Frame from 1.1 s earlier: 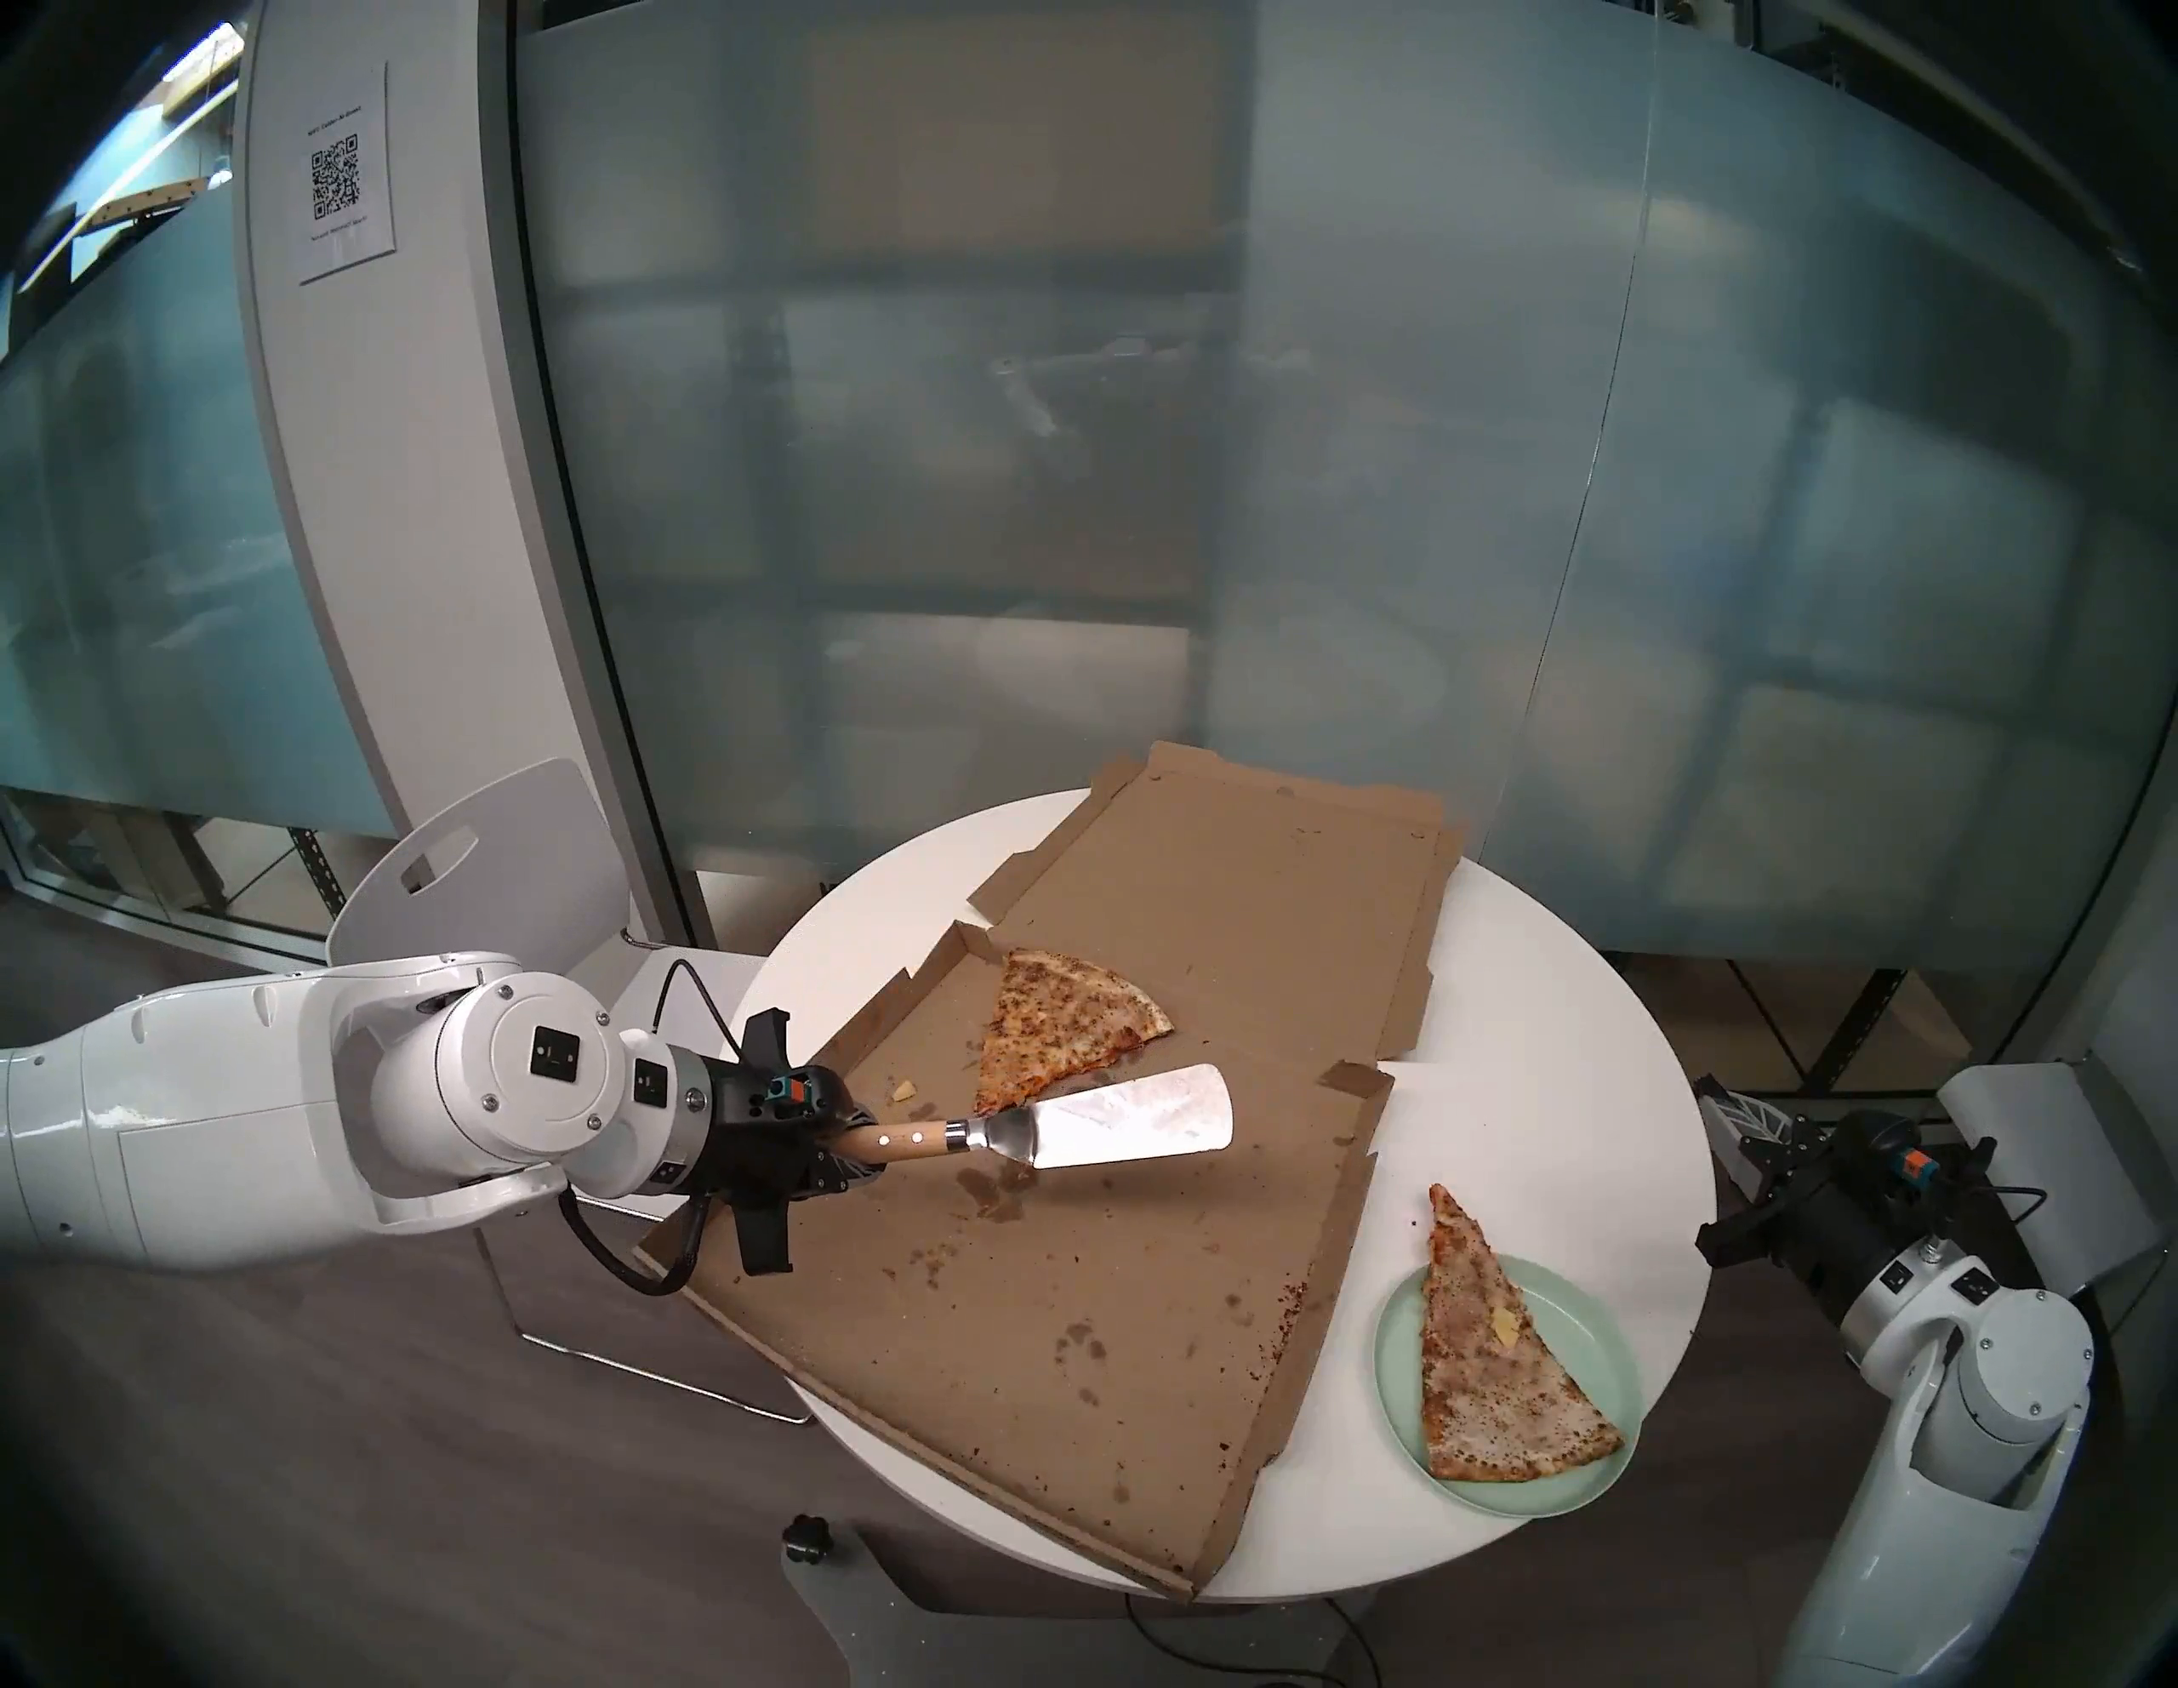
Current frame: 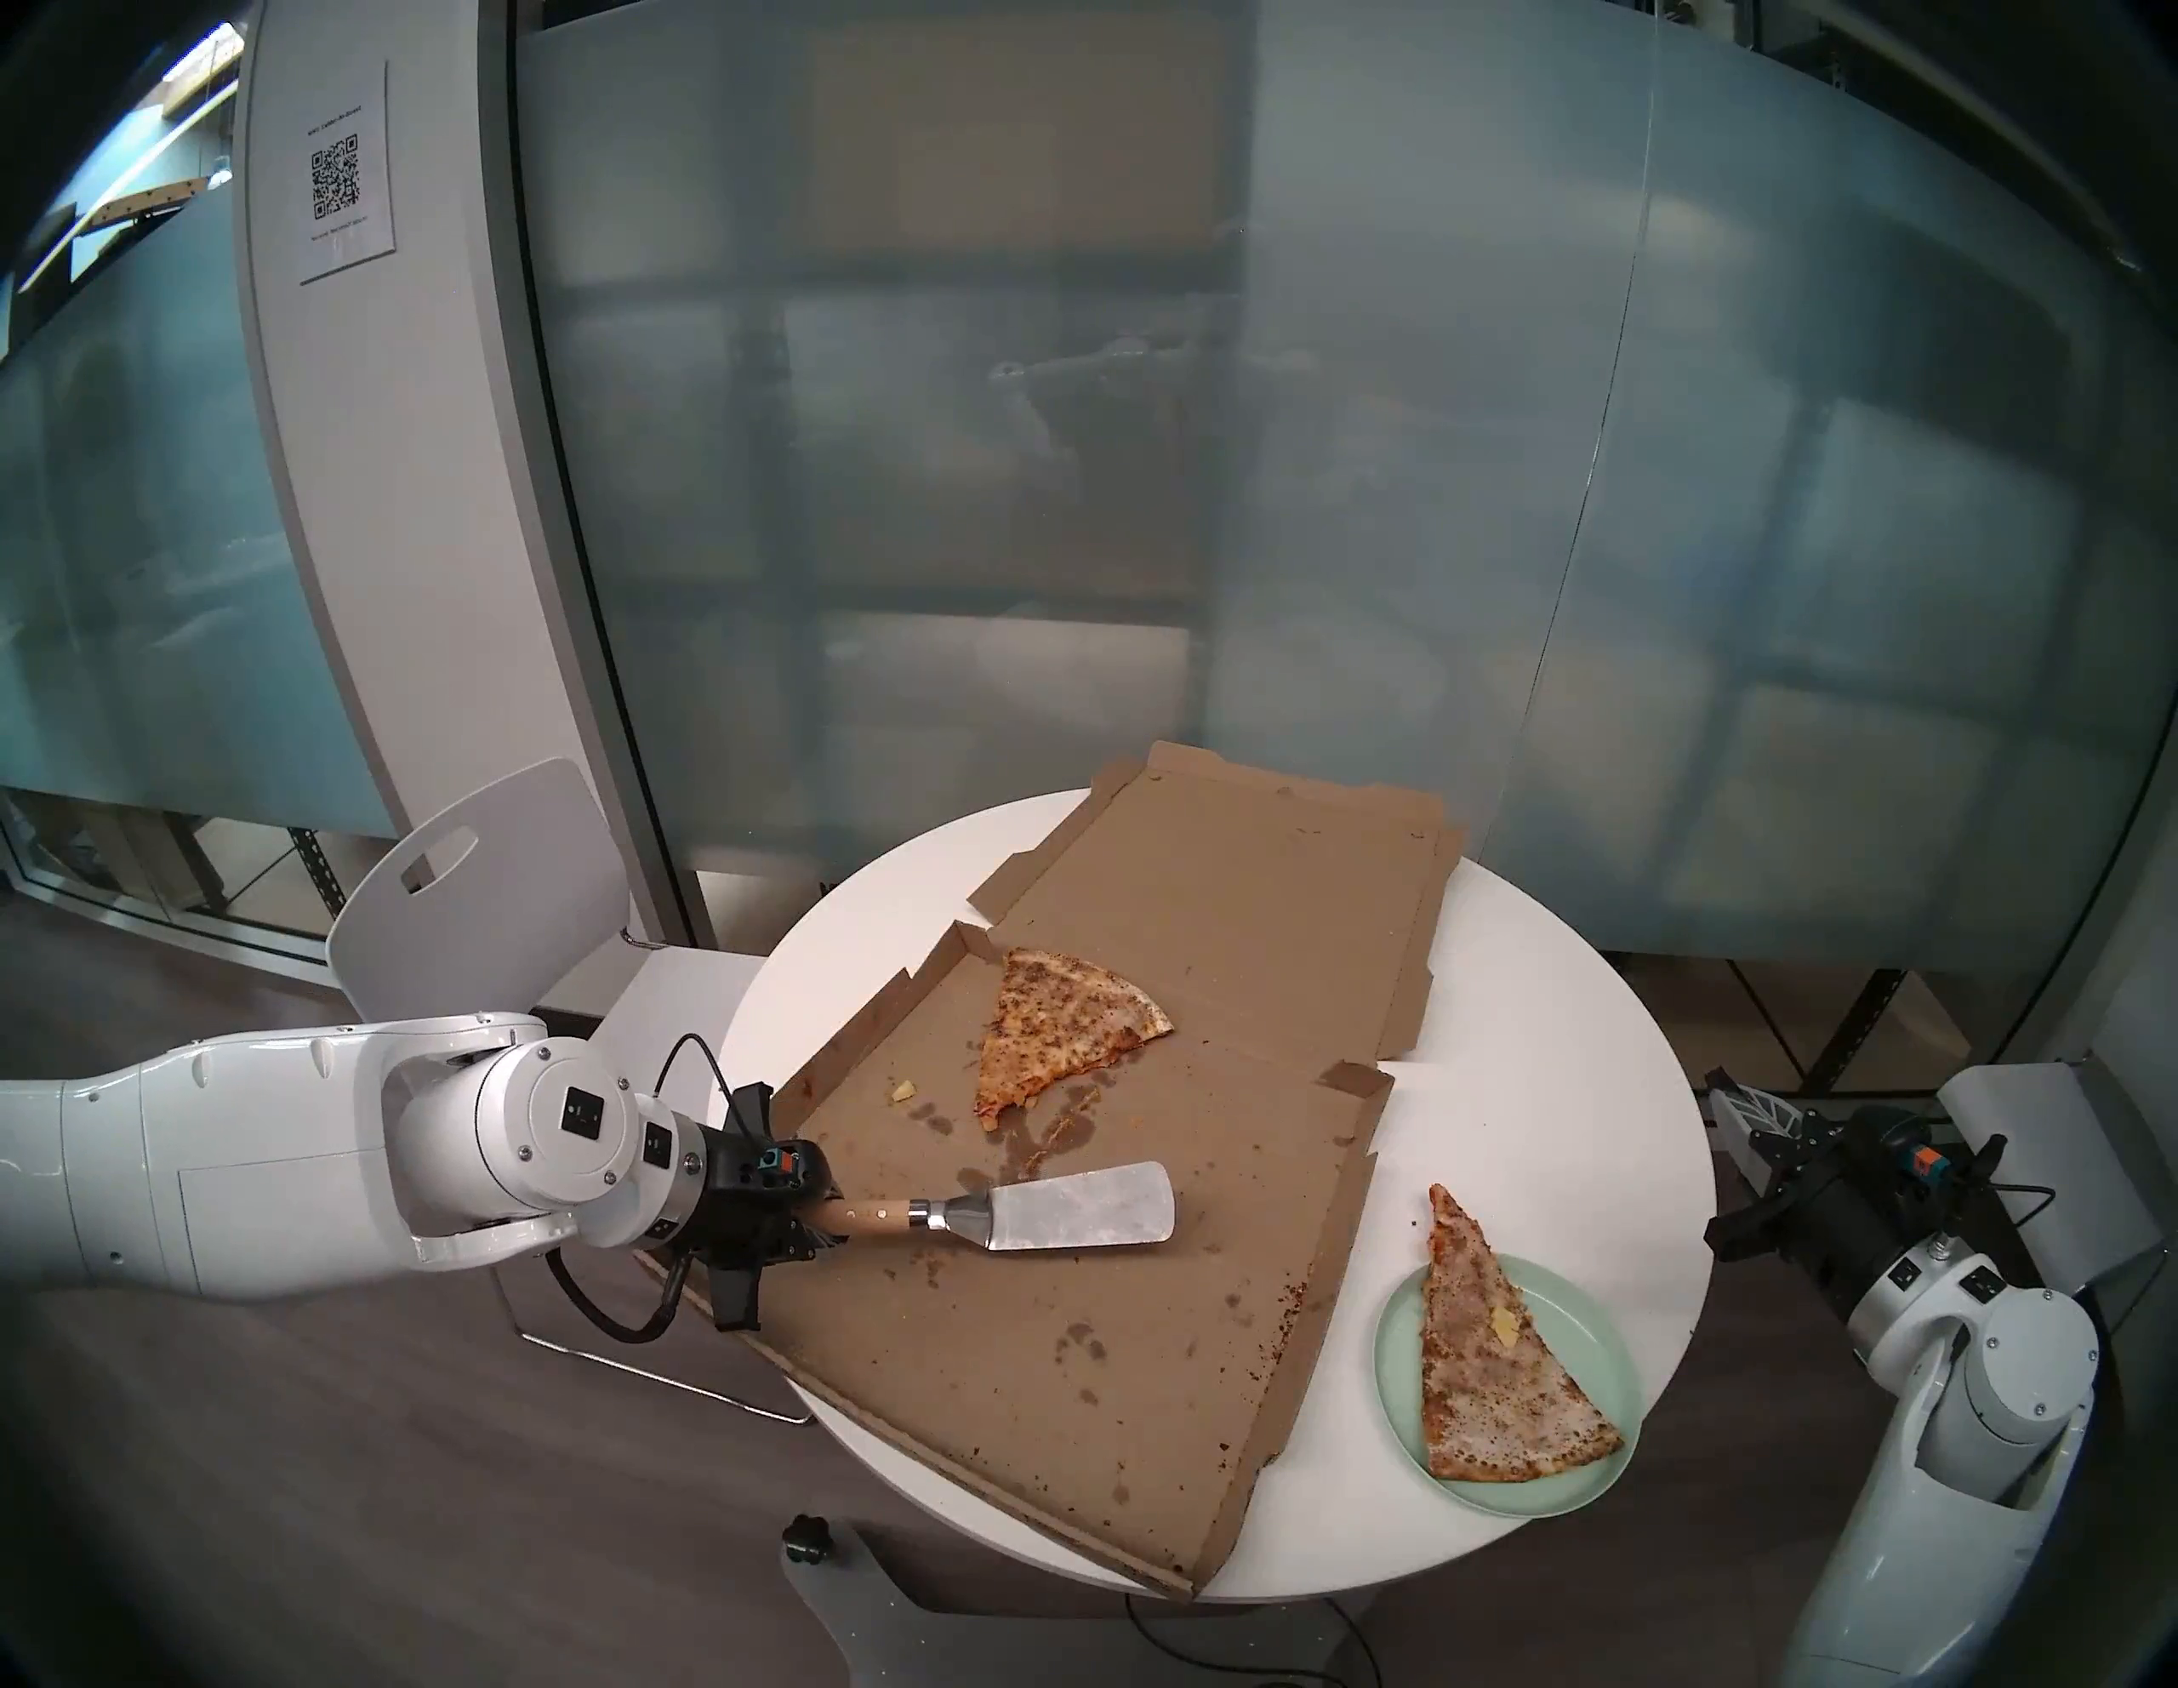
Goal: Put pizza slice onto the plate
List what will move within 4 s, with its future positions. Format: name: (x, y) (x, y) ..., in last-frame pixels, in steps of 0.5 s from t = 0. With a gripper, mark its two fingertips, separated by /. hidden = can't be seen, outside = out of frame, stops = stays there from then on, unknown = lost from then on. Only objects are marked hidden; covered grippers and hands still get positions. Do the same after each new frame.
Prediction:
metal spatula with wooden handle: (980, 1215) (977, 1252) (966, 1269) stops
robot's left gripper: (848, 1212)/(848, 1237) (846, 1240)/(845, 1265) (839, 1240)/(836, 1268) (844, 1183)/(836, 1274) (864, 1141)/(861, 1237) (856, 1070)/(870, 1174) (842, 962)/(877, 1070) (837, 927)/(877, 1033) (836, 923)/(877, 1028)
robot's right gripper: (1713, 1084)/(1710, 1085) (1724, 1096)/(1720, 1097) (1731, 1103)/(1727, 1104) (1730, 1103)/(1726, 1104) (1718, 1097)/(1714, 1098) (1699, 1083)/(1695, 1083) (1685, 1066)/(1682, 1067) (1675, 1060)/(1672, 1061) (1676, 1060)/(1663, 1064)

